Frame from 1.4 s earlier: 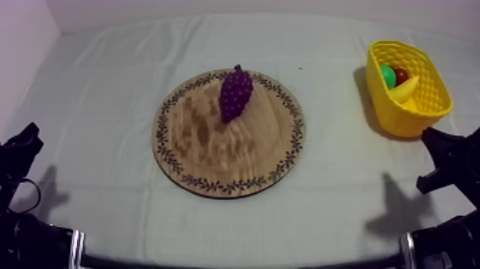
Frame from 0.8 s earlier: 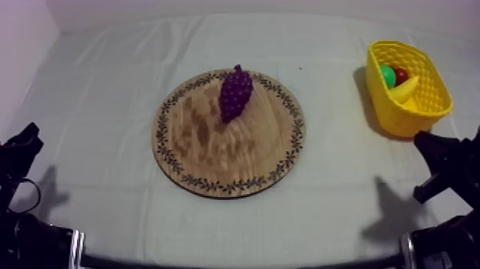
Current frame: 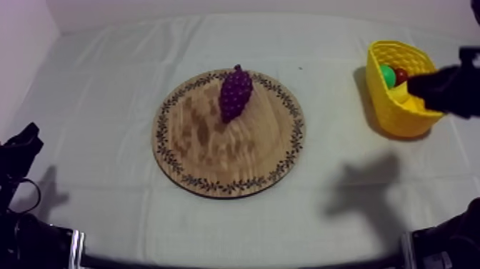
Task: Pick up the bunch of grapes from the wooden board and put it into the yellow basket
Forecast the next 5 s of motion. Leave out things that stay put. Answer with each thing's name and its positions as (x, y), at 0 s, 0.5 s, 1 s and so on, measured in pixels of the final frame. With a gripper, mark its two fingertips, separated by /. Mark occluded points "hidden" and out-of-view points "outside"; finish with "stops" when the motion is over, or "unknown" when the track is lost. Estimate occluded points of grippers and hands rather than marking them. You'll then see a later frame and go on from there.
purple bunch of grapes: (235, 94) (235, 94) (235, 94) (235, 94) (235, 94) (235, 94) (235, 94) (234, 94) (234, 94) (235, 76) (258, 49)
robot's right gripper: (412, 82)/(413, 82) (367, 12)/(367, 12) (295, 18)/(295, 18) (262, 18)/(272, 16) (238, 25)/(288, 19) (224, 63)/(276, 52) (214, 86)/(261, 73) (217, 91)/(260, 80) (220, 94)/(254, 85) (220, 76)/(251, 67) (238, 49)/(271, 40)

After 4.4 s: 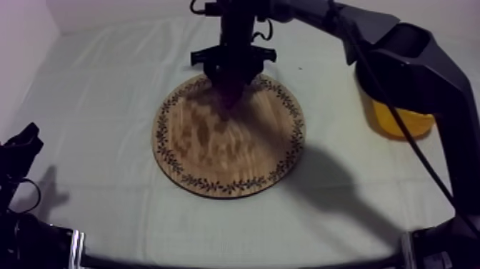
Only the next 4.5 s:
purple bunch of grapes: (233, 81) (245, 54) (311, 29) (378, 23) (418, 50) (416, 82) (415, 103) stops
robot's right gripper: (219, 81)/(250, 73) (232, 53)/(264, 44) (277, 22)/(309, 15) (367, 14)/(397, 11) (405, 47)/(432, 45) (397, 70)/(428, 66) (401, 53)/(438, 49) (417, 36)/(444, 36) (424, 84)/(439, 82) (429, 129)/(430, 129)

